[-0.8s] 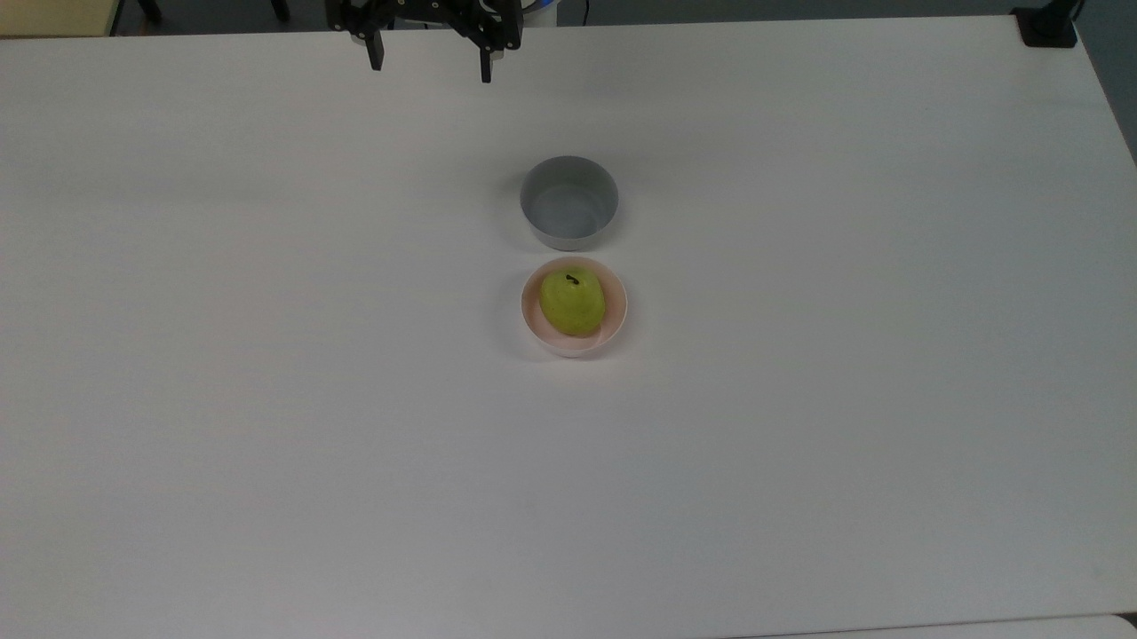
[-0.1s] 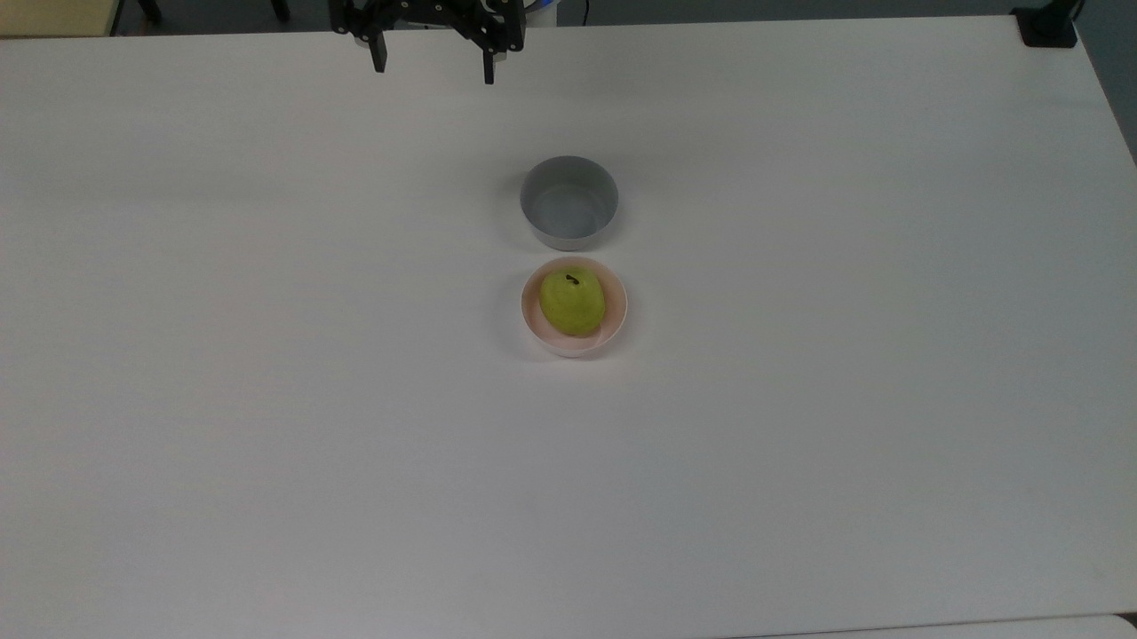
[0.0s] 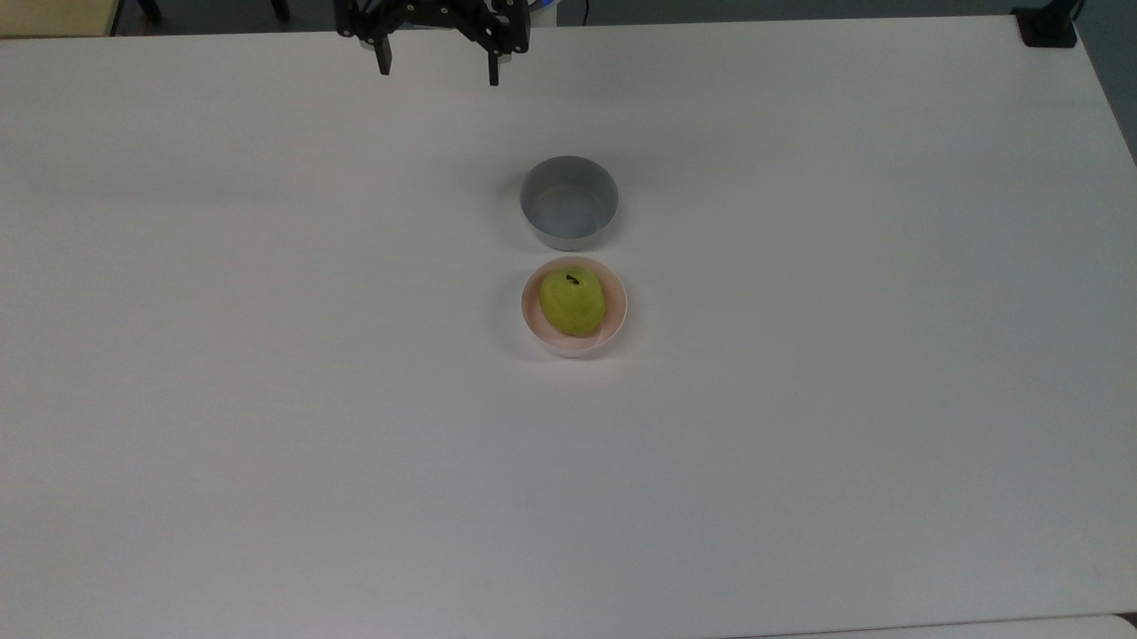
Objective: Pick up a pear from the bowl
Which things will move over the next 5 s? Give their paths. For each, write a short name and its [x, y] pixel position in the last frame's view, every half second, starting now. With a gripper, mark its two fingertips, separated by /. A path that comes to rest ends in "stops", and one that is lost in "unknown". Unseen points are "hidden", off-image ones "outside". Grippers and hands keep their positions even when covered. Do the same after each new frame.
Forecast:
green pear: [572, 302] [572, 302] [572, 302] [572, 302] [572, 302] [572, 301] [568, 283] [513, 257] [423, 258] [377, 305] [375, 335]
gripper: [395, 79]/[491, 85] [458, 132]/[550, 128] [518, 230]/[599, 213] [552, 290]/[619, 272] [551, 313]/[612, 297] [554, 314]/[607, 301] [548, 291]/[605, 282] [501, 245]/[563, 247] [389, 253]/[452, 251] [349, 313]/[409, 310] [350, 341]/[408, 337]

